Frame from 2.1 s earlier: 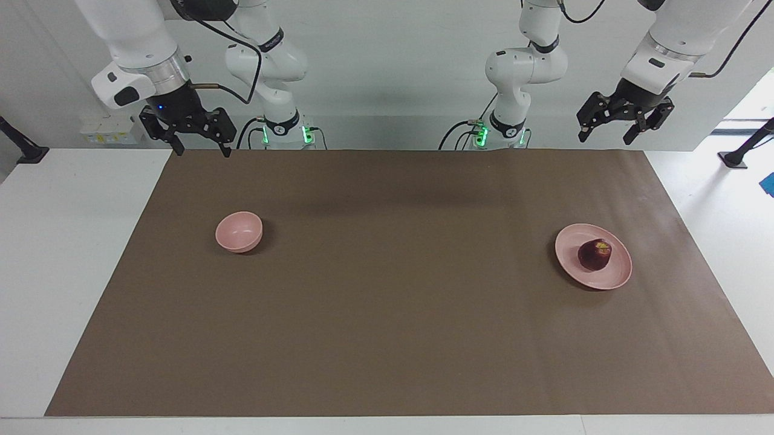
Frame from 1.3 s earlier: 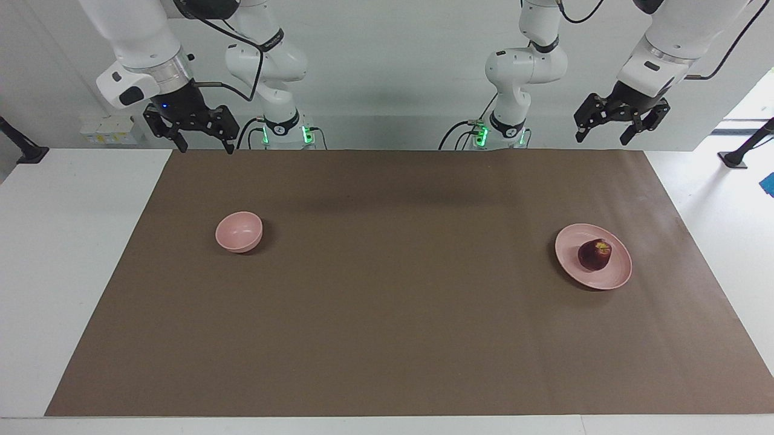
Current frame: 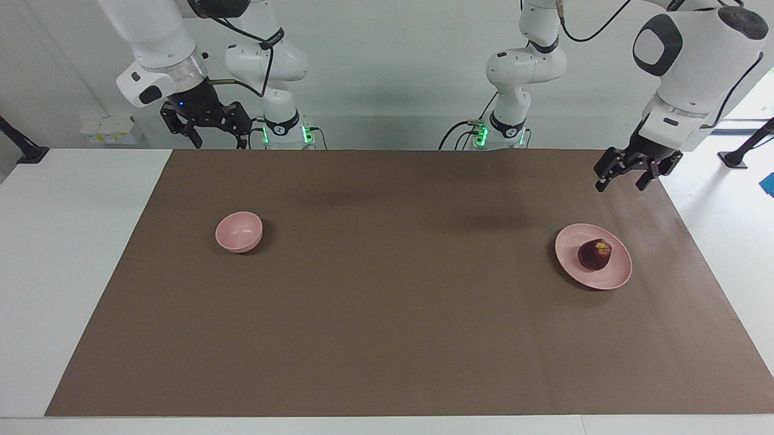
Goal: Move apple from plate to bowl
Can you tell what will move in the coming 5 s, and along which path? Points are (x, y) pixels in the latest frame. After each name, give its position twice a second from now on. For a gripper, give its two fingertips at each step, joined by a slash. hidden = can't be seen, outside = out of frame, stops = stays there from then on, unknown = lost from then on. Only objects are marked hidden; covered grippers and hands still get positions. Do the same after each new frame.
dark red apple: (595, 254) (595, 254) (595, 254) (595, 254) (595, 254) (595, 254) (595, 254) (590, 248) (581, 224) (563, 197) (529, 163)
robot's left gripper: (602, 189)/(639, 187) (601, 236)/(634, 232) (586, 255)/(617, 251) (584, 256)/(614, 252) (583, 259)/(613, 254) (580, 258)/(609, 254) (583, 259)/(605, 256) (577, 252)/(601, 251) (566, 215)/(589, 219) (536, 175)/(552, 188) (519, 154)/(528, 172)
robot's right gripper: (200, 144)/(242, 145) (232, 152)/(270, 156) (255, 154)/(288, 161) (257, 156)/(290, 164) (255, 157)/(288, 165) (252, 158)/(285, 167) (249, 158)/(281, 167) (250, 157)/(283, 166) (253, 156)/(284, 166) (262, 154)/(291, 166) (306, 161)/(330, 175)

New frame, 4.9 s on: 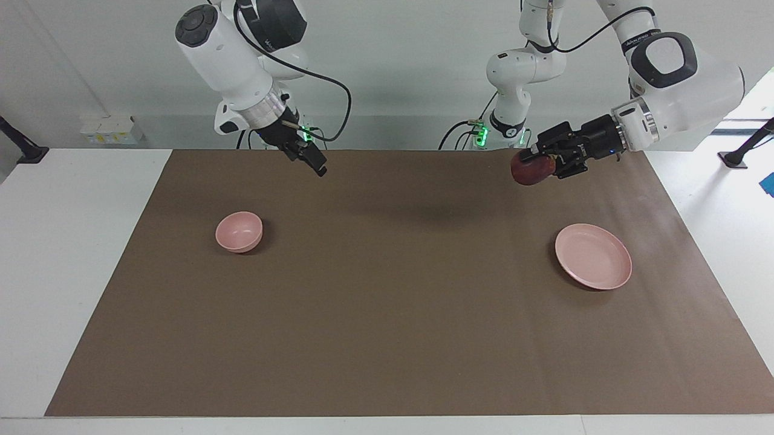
dark red apple: (532, 167) (516, 150) (455, 149) (451, 151) (447, 151) (441, 147) (441, 146) (438, 147) (411, 169) (355, 207) (283, 233)
robot's left gripper: (521, 158)/(532, 175) (495, 138)/(502, 159) (446, 139)/(455, 160) (442, 142)/(452, 163) (435, 142)/(446, 162) (429, 140)/(440, 161) (428, 141)/(440, 161) (428, 135)/(442, 158) (452, 138)/(473, 157) (489, 145)/(521, 157) (542, 159)/(580, 162)
robot's right gripper: (298, 159)/(324, 173) (354, 171)/(369, 191) (407, 172)/(412, 198) (420, 149)/(427, 178) (426, 139)/(435, 168) (431, 139)/(439, 166) (432, 141)/(438, 164) (432, 140)/(439, 163) (405, 166)/(410, 188) (345, 205)/(357, 221) (272, 232)/(297, 240)

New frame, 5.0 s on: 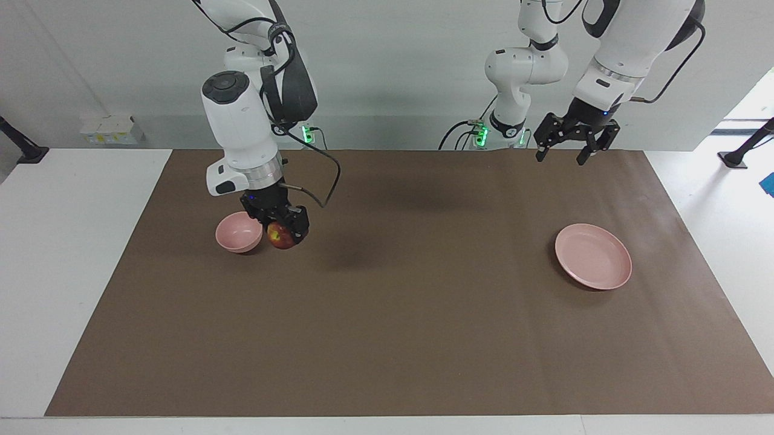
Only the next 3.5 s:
dark red apple: (284, 233) (253, 238) (227, 228) (232, 230) (236, 231) stops
robot's left gripper: (539, 159)/(577, 162) (573, 149)/(613, 151) (579, 160)/(621, 162) (589, 156)/(632, 159) (593, 148)/(634, 151) (595, 137)/(638, 140) stops
robot's right gripper: (275, 231)/(300, 240) (218, 240)/(249, 248) (215, 228)/(242, 236) (222, 231)/(246, 238) (217, 227)/(250, 237) (214, 211)/(249, 219) (197, 185)/(237, 190) (193, 150)/(235, 154)

